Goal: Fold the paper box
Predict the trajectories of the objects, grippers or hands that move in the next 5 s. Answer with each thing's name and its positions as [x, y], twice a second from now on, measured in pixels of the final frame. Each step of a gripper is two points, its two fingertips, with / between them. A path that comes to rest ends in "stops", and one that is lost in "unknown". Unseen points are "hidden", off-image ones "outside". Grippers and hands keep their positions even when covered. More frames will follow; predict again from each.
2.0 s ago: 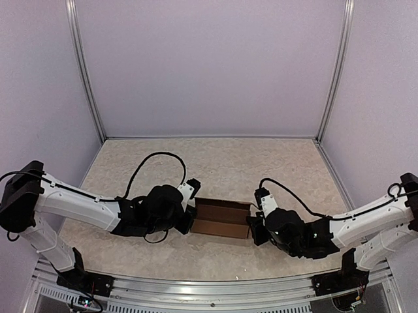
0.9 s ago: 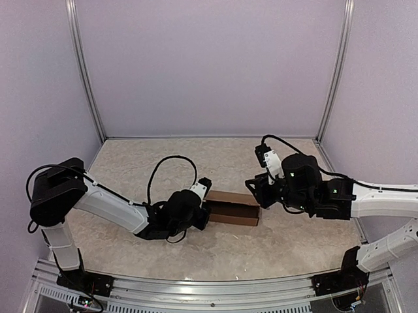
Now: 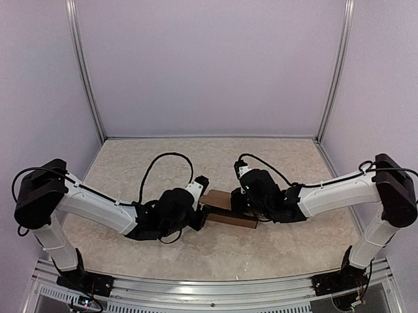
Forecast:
brown cardboard box: [231, 209] [233, 210] [233, 212] [233, 212] [233, 212] [229, 212] [218, 218] [219, 217] [220, 215] stops
robot's left gripper: [199, 201]/[212, 208] [189, 203]/[201, 211] [185, 179]/[196, 182] [188, 179]/[200, 181] [194, 187]/[204, 187] [191, 196]/[200, 193] [180, 202]/[189, 198] [175, 207]/[185, 199] [182, 203]/[190, 191] [189, 215]/[198, 202] [195, 214]/[200, 203]
robot's right gripper: [233, 193]/[233, 193] [233, 201]/[233, 201] [236, 199]/[239, 198] [246, 194]/[263, 191] [255, 210]/[269, 212] [252, 211]/[257, 212] [243, 210]/[244, 210] stops

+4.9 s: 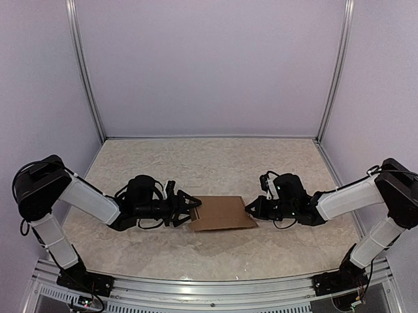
brown cardboard box: [221, 213] [220, 213] [210, 208] [199, 207] [191, 214] [185, 224] [181, 237] [179, 243] [179, 242] [183, 235] [200, 209]
robot's left gripper: [194, 214]/[201, 202] [195, 213]/[200, 204] [184, 206]/[187, 197] [172, 198]/[171, 189] [164, 205]/[161, 197] [160, 212]/[156, 205] [156, 218]/[150, 213] [156, 222]/[150, 217] [155, 222]/[149, 217] [148, 211]/[141, 205] [125, 184]/[131, 180]
robot's right gripper: [246, 209]/[246, 209] [245, 208]/[249, 209] [246, 191]/[258, 188] [243, 201]/[253, 172] [242, 225]/[246, 188] [235, 238]/[231, 216] [222, 245]/[217, 227] [219, 248]/[215, 234] [218, 248]/[215, 240] [221, 244]/[220, 234] [233, 228]/[236, 208]

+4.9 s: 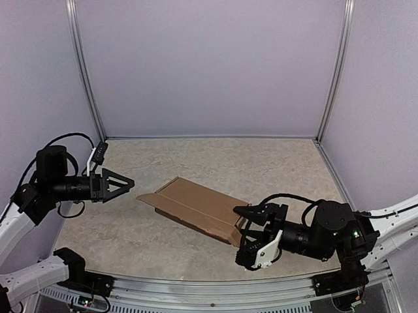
brown cardboard box: [199, 210] [208, 202] [208, 218] [207, 222] [205, 225] [205, 222] [205, 222] [204, 221] [208, 215] [212, 212] [213, 212]
robot's left gripper: [128, 188]/[133, 183] [116, 173]/[124, 173] [142, 186]/[155, 192] [158, 200]/[169, 204] [165, 204]/[167, 205] [168, 206]/[169, 206] [171, 203]/[171, 203] [172, 204]/[173, 204] [177, 211]/[177, 212] [174, 214]/[175, 215] [165, 199]/[176, 204]
robot's right gripper: [232, 229]/[235, 210] [238, 225]/[241, 206] [236, 234]/[237, 221] [236, 238]/[235, 226] [234, 239]/[233, 227] [233, 237]/[233, 225] [228, 236]/[231, 224] [225, 234]/[229, 223] [225, 230]/[230, 220] [226, 226]/[235, 214] [225, 223]/[239, 201]

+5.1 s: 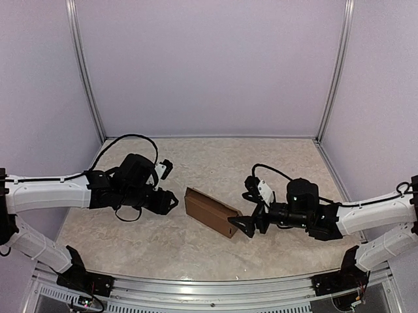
brown cardboard box: [213, 212] [213, 212] [213, 212] [214, 210] [214, 209] [211, 206] [209, 204] [208, 204] [209, 203] [210, 203] [211, 205]
robot's left gripper: [164, 197]/[177, 202] [178, 189]/[189, 195] [182, 190]/[191, 194] [186, 190]/[189, 191] [187, 190]/[188, 190] [183, 191]/[183, 191] [180, 193]/[180, 193] [179, 193]/[179, 193] [179, 193]/[179, 193] [180, 193]/[180, 193] [184, 193]/[185, 193]
robot's right gripper: [229, 219]/[243, 196] [244, 211]/[261, 190] [250, 212]/[268, 192] [250, 215]/[267, 196] [249, 211]/[268, 195] [239, 204]/[255, 191] [236, 205]/[244, 197] [237, 197]/[241, 194] [237, 193]/[237, 193] [237, 194]/[237, 194] [241, 196]/[241, 196]

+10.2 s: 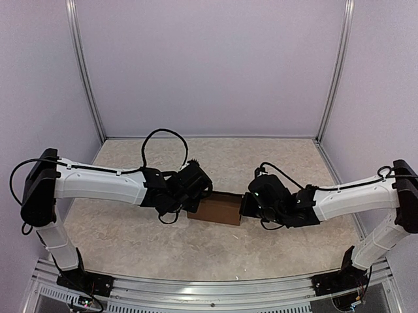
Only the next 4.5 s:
robot's left gripper: [189, 196]/[189, 196] [189, 196]/[189, 196] [192, 197]/[193, 197] [194, 197]/[194, 197] [193, 198]/[196, 199] [181, 201]/[197, 206] [192, 184]/[195, 185] [199, 192]/[199, 192] [201, 198]/[202, 198] [201, 198]/[201, 198]
robot's right gripper: [243, 203]/[243, 203] [242, 205]/[248, 206] [246, 197]/[258, 197] [237, 179]/[237, 179] [231, 197]/[231, 197] [231, 198]/[231, 198] [231, 198]/[231, 198] [231, 199]/[231, 199] [231, 199]/[231, 199] [240, 176]/[240, 176]

